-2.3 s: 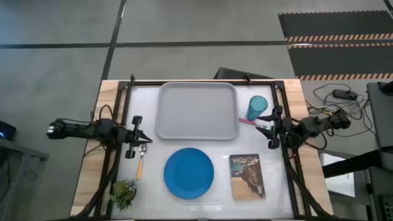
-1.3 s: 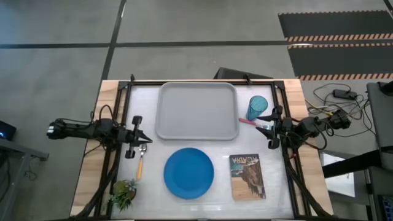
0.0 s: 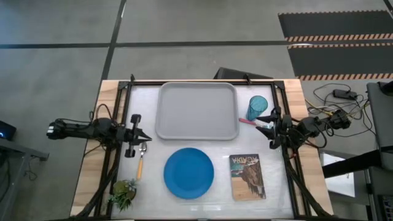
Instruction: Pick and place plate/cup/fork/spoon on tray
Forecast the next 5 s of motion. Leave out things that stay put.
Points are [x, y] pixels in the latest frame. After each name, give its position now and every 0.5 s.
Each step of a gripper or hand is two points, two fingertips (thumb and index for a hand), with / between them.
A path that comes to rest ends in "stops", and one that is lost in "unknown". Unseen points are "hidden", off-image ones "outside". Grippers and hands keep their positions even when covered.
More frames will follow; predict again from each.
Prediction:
blue plate: [189, 173] [189, 173] [189, 173] [189, 173] [189, 173] [189, 173] [189, 173] [189, 173] [189, 172] [190, 161] [187, 114]
robot's left gripper: [153, 141]/[153, 141] [128, 127]/[128, 127] [124, 116]/[124, 116] [162, 117]/[162, 117] [175, 136]/[175, 136] [170, 156]/[170, 156] [170, 149]/[173, 153] [174, 150]/[177, 154] [175, 152]/[176, 152] [180, 140]/[180, 140] [174, 97]/[174, 97]
robot's right gripper: [255, 127]/[255, 120] [256, 125]/[257, 118] [257, 120]/[259, 113] [264, 116]/[266, 108] [270, 113]/[272, 105] stops

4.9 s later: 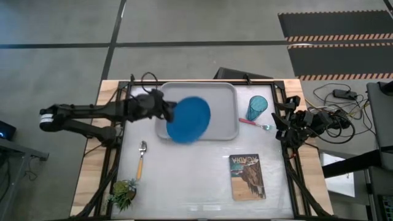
blue plate: [189, 120] [186, 111] [187, 115] [188, 115] [183, 109] stops
robot's left gripper: [176, 102]/[176, 102] [174, 95]/[174, 95] [175, 100]/[175, 100] [182, 112]/[182, 112] [174, 105]/[174, 105] [184, 103]/[184, 103] [189, 102]/[189, 102] [184, 101]/[184, 101] [177, 96]/[177, 96] [174, 97]/[174, 97] [174, 97]/[174, 97]
robot's right gripper: [269, 114]/[272, 105] [269, 114]/[272, 105] [269, 114]/[272, 105] [269, 114]/[272, 105] [269, 114]/[271, 105] [262, 112]/[265, 105] [254, 110]/[257, 104] [253, 106]/[258, 101] [244, 107]/[248, 103] [251, 110]/[258, 106] [253, 105]/[254, 104]

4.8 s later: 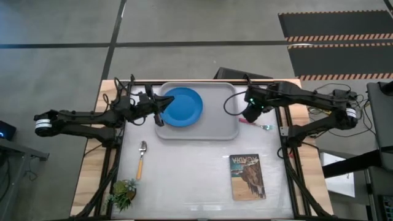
robot's right gripper: [252, 109]/[256, 105] [252, 106]/[254, 105] [247, 109]/[252, 105] [249, 109]/[251, 108] [246, 101]/[246, 101] [231, 93]/[231, 93] [221, 90]/[221, 90] [219, 89]/[220, 87] [220, 89]/[223, 84] [224, 102]/[226, 98] [228, 131]/[229, 129]

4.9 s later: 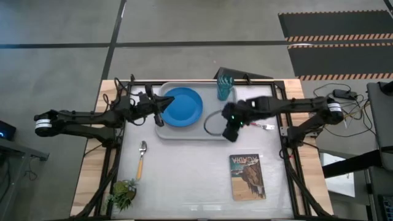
human hand: outside [42, 170]/[46, 183] [90, 49]/[92, 59] [119, 14]/[122, 18] outside outside outside outside outside outside outside
robot's left gripper: [174, 98]/[174, 98] [174, 100]/[174, 100] [174, 101]/[174, 101] [173, 105]/[173, 105] [179, 127]/[179, 127] [200, 155]/[200, 155] [215, 168]/[215, 168] [213, 169]/[213, 169] [208, 171]/[208, 171] [212, 169]/[212, 169] [223, 169]/[223, 169]
robot's right gripper: [226, 125]/[227, 123] [233, 157]/[233, 156] [253, 178]/[253, 178] [261, 182]/[261, 181] [263, 179]/[263, 178] [264, 186]/[264, 185] [267, 190]/[267, 189] [254, 192]/[254, 191] [235, 179]/[235, 179] [241, 166]/[241, 165] [243, 168]/[243, 167]

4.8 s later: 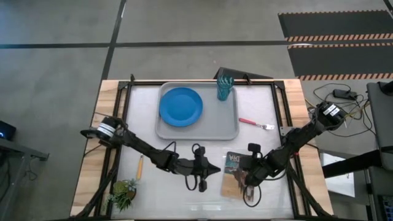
Acadia notebook: [239, 176] [239, 176] [239, 176] [239, 176] [234, 172] [230, 169] [230, 169] [230, 169] [230, 169] [228, 171] [226, 174]
robot's left gripper: [220, 171]/[220, 171] [229, 170]/[229, 170] [226, 169]/[226, 169] [226, 168]/[226, 168] [224, 168]/[224, 168] [215, 168]/[215, 168] [211, 173]/[211, 173] [208, 173]/[208, 173] [210, 175]/[210, 175] stops
robot's right gripper: [242, 166]/[242, 166] [245, 167]/[245, 166] [250, 173]/[249, 172] [260, 199]/[260, 198] [241, 198]/[241, 197] [234, 176]/[234, 175] [241, 156]/[241, 155] [243, 148]/[245, 146] [241, 149]/[243, 144] [239, 151]/[242, 145] [238, 154]/[240, 148]

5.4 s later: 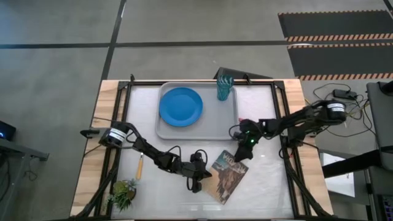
robot's left gripper: [211, 176]/[211, 176] [211, 176]/[211, 176] [207, 172]/[207, 172] [206, 175]/[206, 175] [207, 176]/[207, 176] [206, 174]/[206, 174] [206, 174]/[206, 174] [206, 171]/[206, 171] [203, 166]/[203, 166] [194, 151]/[194, 151] [185, 151]/[185, 151]
robot's right gripper: [234, 161]/[233, 157] [229, 159]/[228, 156] [229, 160]/[228, 156] [240, 172]/[239, 167] [236, 176]/[236, 175] [234, 184]/[232, 181] [231, 190]/[226, 181] [231, 192]/[225, 181] [211, 169]/[210, 166] [198, 172]/[198, 172] [219, 171]/[219, 171]

